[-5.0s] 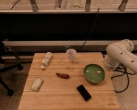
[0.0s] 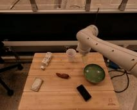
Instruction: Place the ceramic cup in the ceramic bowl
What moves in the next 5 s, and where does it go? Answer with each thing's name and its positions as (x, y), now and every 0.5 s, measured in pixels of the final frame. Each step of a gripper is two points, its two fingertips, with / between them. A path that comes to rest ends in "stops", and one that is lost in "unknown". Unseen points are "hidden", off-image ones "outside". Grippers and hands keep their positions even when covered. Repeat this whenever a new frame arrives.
robot's right gripper: (84, 64)/(77, 52) (82, 63)/(75, 51) (80, 63)/(74, 51) (79, 63)/(73, 52) (78, 64)/(73, 53) (77, 65)/(72, 54) (77, 65)/(71, 55) (76, 66)/(71, 56) (75, 65)/(69, 55) (74, 64)/(69, 57) (73, 61)/(72, 60)

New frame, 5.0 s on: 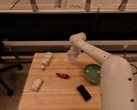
white cup: (71, 56) (73, 57) (76, 58) (78, 59) (80, 60) (83, 60) (85, 61) (87, 62) (89, 63) (92, 63) (94, 64)
robot's right gripper: (73, 61)/(72, 60) (72, 58)/(72, 57) (74, 56)/(73, 56) (79, 56)/(79, 55) (86, 58)/(85, 58) (91, 61)/(91, 60) (94, 63)/(94, 62) (95, 65)/(94, 64) (95, 66)/(95, 65) stops

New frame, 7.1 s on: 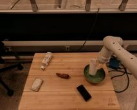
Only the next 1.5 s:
robot's right gripper: (97, 73)/(93, 66) (100, 76)/(93, 65) (101, 76)/(94, 65) (102, 73)/(96, 61)

